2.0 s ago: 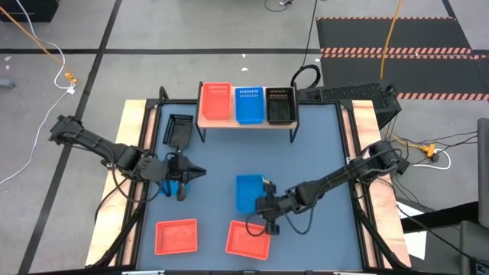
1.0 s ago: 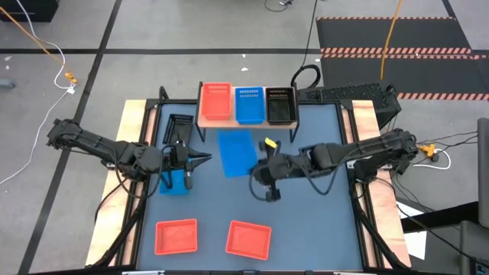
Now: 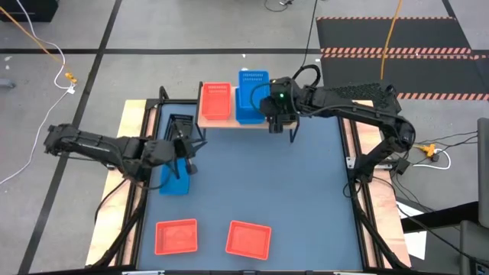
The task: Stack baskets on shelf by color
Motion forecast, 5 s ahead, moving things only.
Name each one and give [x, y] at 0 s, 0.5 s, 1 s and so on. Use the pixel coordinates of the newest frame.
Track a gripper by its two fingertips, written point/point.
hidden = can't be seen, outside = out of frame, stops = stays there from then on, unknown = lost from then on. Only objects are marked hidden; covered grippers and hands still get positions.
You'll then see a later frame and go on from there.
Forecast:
blue plastic basket: [254, 90] [254, 95] [253, 102] stops
red plastic basket: [248, 240] [248, 240] [248, 240] [248, 240] [248, 240] [248, 240] [246, 239] [233, 219] [214, 171] [210, 125] [216, 86]
robot's left gripper: [206, 139]/[207, 141] [201, 125]/[202, 127] [199, 119]/[200, 121] [200, 119]/[201, 121] [200, 118]/[201, 120] [213, 129]/[214, 131] [219, 146]/[220, 148] [210, 152]/[211, 154] [192, 137]/[193, 139] [189, 128]/[190, 129] [187, 123]/[188, 125]
robot's right gripper: [259, 107]/[259, 107] [258, 112]/[258, 112] [257, 117]/[257, 114] [257, 128]/[256, 119] [268, 190]/[263, 184] [272, 236]/[266, 232] [269, 240]/[264, 237] [253, 237]/[253, 237] [228, 177]/[228, 177] [220, 122]/[220, 122] [227, 111]/[227, 110]

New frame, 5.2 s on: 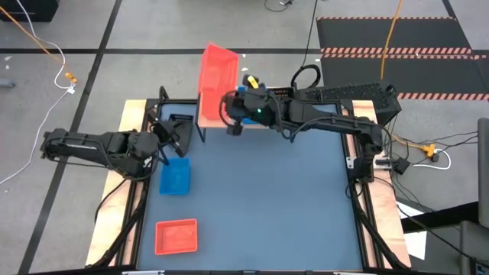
red plastic basket: [219, 70] [209, 69] [215, 80] [216, 84] [216, 92] [217, 98] stops
robot's left gripper: [186, 120]/[187, 121] [183, 115]/[185, 116] [184, 117]/[186, 119] [184, 118]/[186, 119] [184, 118]/[186, 119] [184, 118]/[186, 119] [180, 117]/[181, 119] [178, 121]/[179, 122] [181, 118]/[183, 119] [183, 119]/[184, 121] [189, 129]/[190, 131]
robot's right gripper: [223, 95]/[223, 95] [211, 88]/[211, 88] [219, 101]/[219, 100] [221, 103]/[221, 103] [222, 110]/[222, 109] [220, 113]/[222, 106] [210, 152]/[209, 143] [209, 191]/[205, 184] [186, 191]/[183, 183] [182, 202]/[179, 192] [190, 223]/[184, 216]

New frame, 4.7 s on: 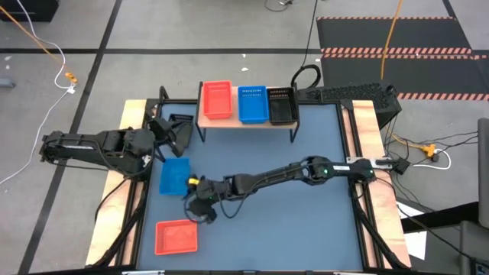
black plastic basket: [178, 131] [178, 131] [178, 131] [178, 131] [178, 128] [179, 127] [179, 125] [179, 120] [181, 113] [189, 106] [200, 112]
robot's left gripper: [184, 121]/[185, 123] [190, 133]/[191, 134] [186, 141]/[188, 144] [181, 138]/[188, 144] [183, 140]/[187, 144] [184, 136]/[189, 141] [187, 136]/[192, 141] [186, 136]/[187, 137] [181, 122]/[181, 122] [171, 105]/[171, 105] [185, 129]/[185, 129]
robot's right gripper: [185, 209]/[181, 200] [186, 201]/[183, 193] [221, 193]/[221, 184] [245, 185]/[247, 175] [265, 180]/[266, 171] [265, 182]/[267, 173] [265, 182]/[267, 173] [265, 182]/[267, 173] [265, 182]/[267, 173] [265, 184]/[267, 175] [276, 176]/[277, 164]

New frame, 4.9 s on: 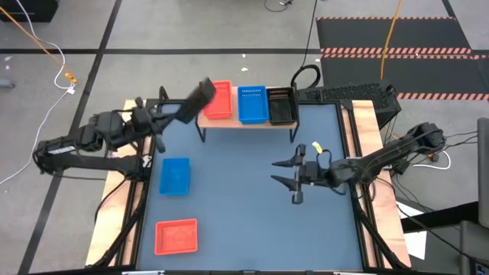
black plastic basket: [196, 100] [217, 161] [236, 205] [244, 181] [253, 157] [268, 129] [285, 100] stops
robot's left gripper: [179, 115]/[179, 115] [201, 191]/[201, 191] [210, 203]/[210, 204] [212, 198]/[211, 198] [210, 170]/[209, 177] [200, 152]/[201, 165] [209, 157]/[212, 168] [200, 151]/[205, 160] [199, 148]/[204, 157] [195, 153]/[201, 162] [183, 181]/[186, 190]
robot's right gripper: [272, 175]/[273, 164] [268, 202]/[266, 187] [255, 226]/[248, 213] [253, 216]/[251, 212] [261, 180]/[261, 180] [275, 134]/[275, 134] [285, 113]/[285, 113] [285, 115]/[285, 115] [283, 119]/[283, 116] [287, 107]/[290, 100] [263, 145]/[263, 138]

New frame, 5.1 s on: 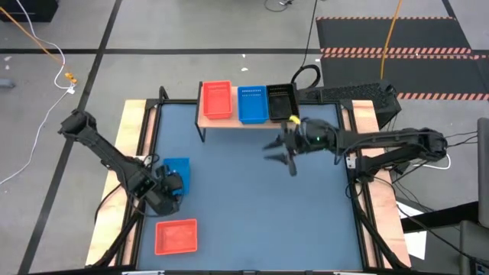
blue plastic basket: [175, 176] [175, 183] [187, 198] [202, 214] [206, 221] [208, 226] [212, 229] [218, 222] [224, 213] [227, 214] [228, 190]
robot's left gripper: [181, 185]/[183, 195] [180, 194]/[181, 198] [183, 212]/[182, 213] [187, 232]/[186, 233] [181, 239]/[180, 239] [186, 240]/[185, 240] [194, 233]/[193, 233] [202, 223]/[197, 229] [206, 208]/[202, 218] [214, 209]/[208, 221] [198, 167]/[203, 186]
robot's right gripper: [263, 155]/[262, 148] [275, 181]/[271, 173] [269, 188]/[265, 181] [243, 212]/[238, 206] [230, 228]/[223, 224] [225, 230]/[219, 226] [230, 231]/[230, 231] [233, 218]/[233, 218] [243, 202]/[243, 201] [247, 210]/[247, 210] [244, 195]/[244, 195]

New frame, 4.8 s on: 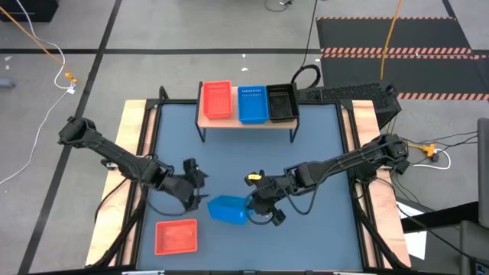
blue plastic basket: [230, 209] [226, 160] [251, 90] [252, 83] [253, 92] [255, 96] [254, 97] [254, 101] stops
robot's left gripper: [208, 177]/[209, 195] [190, 158]/[199, 175] [194, 159]/[203, 176] [194, 160]/[204, 176] [194, 159]/[204, 175] [195, 157]/[204, 172] [195, 157]/[204, 172] [190, 156]/[200, 172] [191, 189]/[195, 205] [178, 211]/[178, 212] [157, 218]/[159, 222]
robot's right gripper: [247, 208]/[247, 208] [240, 170]/[240, 169] [259, 105]/[259, 105] [259, 99]/[259, 99] [259, 115]/[259, 115] [260, 111]/[260, 111] [257, 113]/[258, 108] [241, 146]/[242, 138] [230, 181]/[229, 173] [241, 186]/[240, 178] [241, 188]/[242, 181]

